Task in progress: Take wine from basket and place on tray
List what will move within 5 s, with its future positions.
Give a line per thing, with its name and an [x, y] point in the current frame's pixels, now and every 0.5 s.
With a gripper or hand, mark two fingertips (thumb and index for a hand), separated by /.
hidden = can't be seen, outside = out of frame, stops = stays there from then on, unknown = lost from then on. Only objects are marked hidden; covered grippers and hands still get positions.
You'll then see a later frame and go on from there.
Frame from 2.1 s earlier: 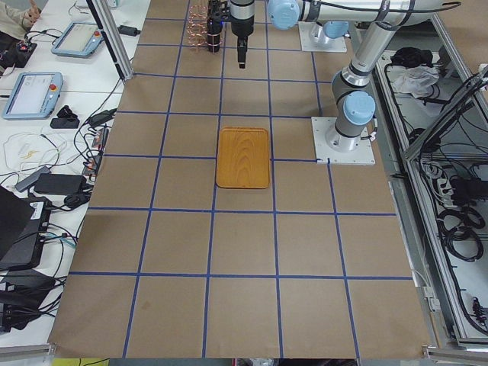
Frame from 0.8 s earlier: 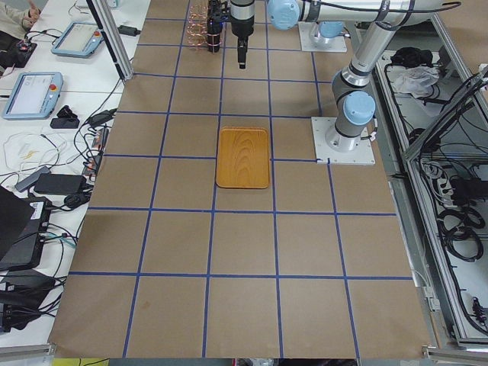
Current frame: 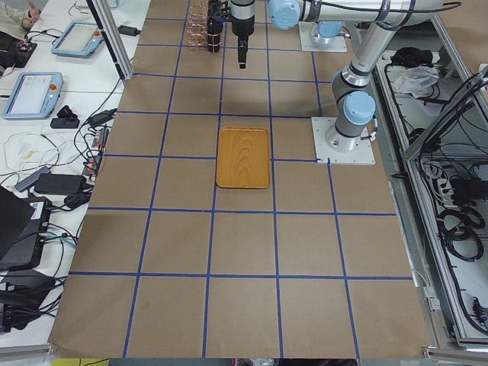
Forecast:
dark wine bottle: [215, 21] [215, 16] [216, 12] [216, 8] [220, 15] [230, 41] [230, 61] [231, 72] [230, 79] [227, 82] [226, 84]
right gripper: [242, 68]/[242, 62] [243, 69]/[243, 63] [243, 69]/[243, 63] [243, 69]/[243, 63] [243, 69]/[243, 63] [243, 69]/[243, 63] [243, 69]/[243, 63] [242, 69]/[242, 63] [240, 70]/[240, 64] [239, 73]/[239, 67] [239, 82]/[239, 76]
left gripper: outside outside outside outside outside [230, 24]/[230, 20] [230, 42]/[230, 38] [231, 53]/[231, 49] [230, 59]/[230, 55] [227, 62]/[227, 58] [226, 63]/[226, 59]
person's hand: [35, 9]/[30, 2] [34, 9]/[29, 3] [34, 9]/[29, 3] [34, 9]/[29, 3] [34, 9]/[29, 3] [34, 9]/[28, 3] [37, 11]/[40, 12] stops

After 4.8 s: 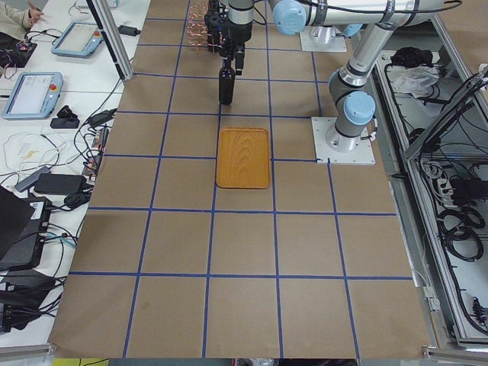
right gripper: [239, 75]/[239, 69] [240, 89]/[240, 82] [243, 92]/[243, 85] [242, 92]/[243, 86] [231, 81]/[231, 75] [225, 78]/[225, 72] [219, 75]/[219, 69] [217, 73]/[217, 66] [218, 71]/[219, 65] stops
left gripper: [226, 63]/[226, 59] [225, 62]/[225, 57] [223, 50]/[223, 45] [220, 40]/[220, 35] outside outside outside outside outside outside outside

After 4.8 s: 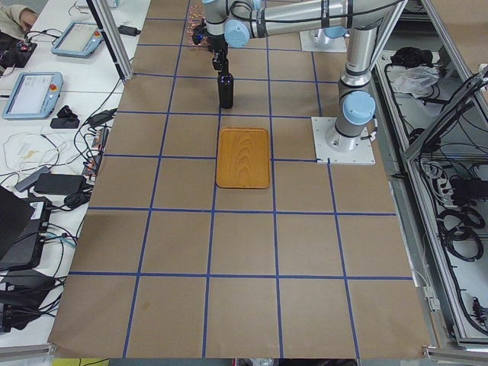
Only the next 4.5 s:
dark wine bottle: [226, 86] [224, 87] [222, 88] [221, 93] [225, 114] [233, 127] [241, 140] stops
right gripper: [221, 69]/[222, 63] [220, 70]/[221, 64] [218, 70]/[219, 65] [218, 74]/[219, 70] [220, 96]/[222, 91] [229, 110]/[230, 105] [237, 125]/[239, 118] [238, 111]/[239, 104] [238, 91]/[239, 85] [238, 77]/[238, 71]
person's hand: [34, 14]/[36, 14] [39, 18]/[44, 16] [44, 22]/[52, 19] [49, 25]/[58, 21] stops

